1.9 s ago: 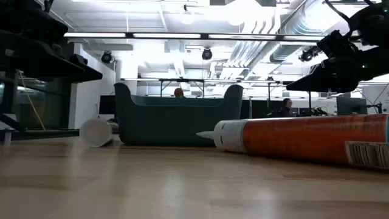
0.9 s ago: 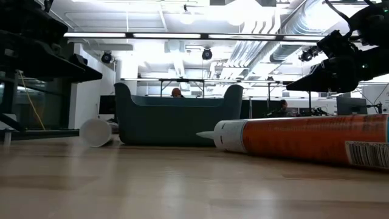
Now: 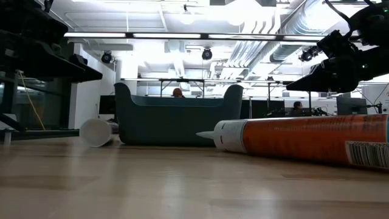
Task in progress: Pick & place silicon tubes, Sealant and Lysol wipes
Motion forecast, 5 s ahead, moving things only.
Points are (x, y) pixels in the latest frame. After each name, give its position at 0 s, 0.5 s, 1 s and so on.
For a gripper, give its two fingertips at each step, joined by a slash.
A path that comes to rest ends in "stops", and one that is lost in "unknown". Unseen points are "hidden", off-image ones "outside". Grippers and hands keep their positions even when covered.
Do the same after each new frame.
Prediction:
robot's left gripper: (101, 74)/(85, 71) (101, 74)/(85, 71) (101, 74)/(84, 71) (100, 80)/(85, 76) (102, 82)/(90, 74) (100, 67)/(99, 56) (84, 63)/(92, 50) (50, 70)/(66, 58) outside/(23, 76) outside outside

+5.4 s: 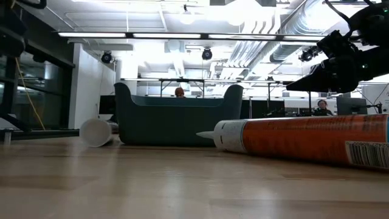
blue patterned tube: hidden hidden hidden hidden hidden (9, 132) (43, 129) (55, 125) (104, 79) (154, 34) (180, 15)
red and white sealant tube: (98, 132) (98, 132) (98, 132) (98, 132) (98, 132) (98, 132) (114, 133) (122, 132) stops
teal plastic bin: (179, 119) (179, 119) (179, 119) (179, 119) (179, 119) (179, 119) (187, 119) (197, 119) stops
robot's left gripper: outside outside outside outside outside outside (34, 137)/(52, 136) (53, 132)/(69, 130) outside outside (180, 21)/(182, 19)

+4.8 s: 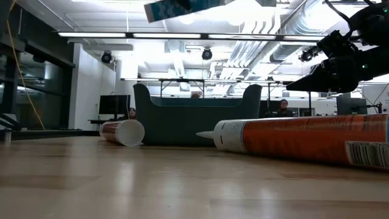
blue patterned tube: (184, 6) (174, 26) (169, 40) (173, 72) hidden hidden hidden hidden hidden hidden hidden
robot's left gripper: (185, 11)/(187, 9) (174, 29)/(175, 29) (169, 42)/(169, 43) (178, 78)/(177, 78) (184, 94)/(183, 95) (186, 104)/(184, 105) (189, 105)/(188, 106) (189, 104)/(190, 106) (193, 87)/(193, 89) (201, 82)/(201, 82) (203, 95)/(203, 95)

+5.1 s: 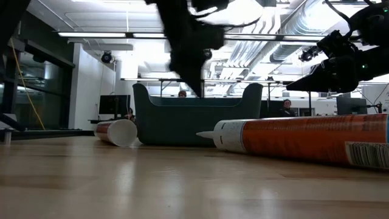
red and white sealant tube: (115, 132) (115, 132) (115, 132) (115, 132) (114, 132) (107, 132) (101, 132) (94, 133) (84, 132) (53, 131) (34, 131)
robot's left gripper: (200, 96)/(200, 96) (133, 73)/(133, 73) (111, 84)/(112, 84) (103, 89)/(120, 84) (102, 99)/(123, 92) (100, 114)/(121, 108) (103, 125)/(125, 121) (93, 142)/(117, 136) (83, 147)/(102, 144) (53, 148)/(75, 147) (25, 147)/(46, 150)

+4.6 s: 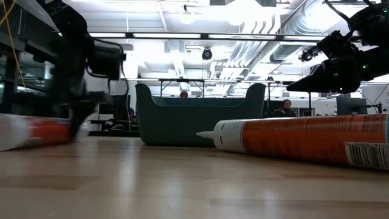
red and white sealant tube: (38, 131) (33, 131) (35, 131) (44, 124) (58, 113) (73, 103) (92, 67) (119, 43) (153, 44) (174, 54) (197, 48)
teal plastic bin: (200, 119) (200, 119) (200, 119) (200, 119) (200, 119) (200, 119) (200, 119) (200, 119) (200, 119) (207, 119) (211, 119)
robot's left gripper: (36, 147)/(60, 148) (29, 147)/(47, 151) (31, 146)/(46, 150) (37, 138)/(51, 141) (60, 122)/(71, 123) (92, 99)/(100, 96) (112, 62)/(118, 61) (135, 38)/(139, 39) (167, 40)/(171, 42) (186, 48)/(190, 51) (209, 42)/(212, 44)

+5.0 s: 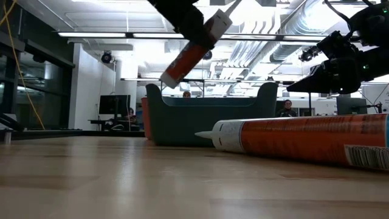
red and white sealant tube: (197, 48) (207, 65) (202, 81) (197, 97) (193, 105) (191, 108) stops
teal plastic bin: (211, 119) (211, 119) (194, 119) (178, 119) stops
robot's left gripper: (209, 42)/(212, 44) (219, 62)/(223, 65) (207, 95)/(210, 99) (200, 101)/(203, 105) (196, 98)/(202, 107) (195, 69)/(201, 74) (188, 55)/(188, 55) (165, 49)/(165, 49) (141, 48)/(141, 48) (126, 53)/(126, 53) (118, 48)/(118, 48)

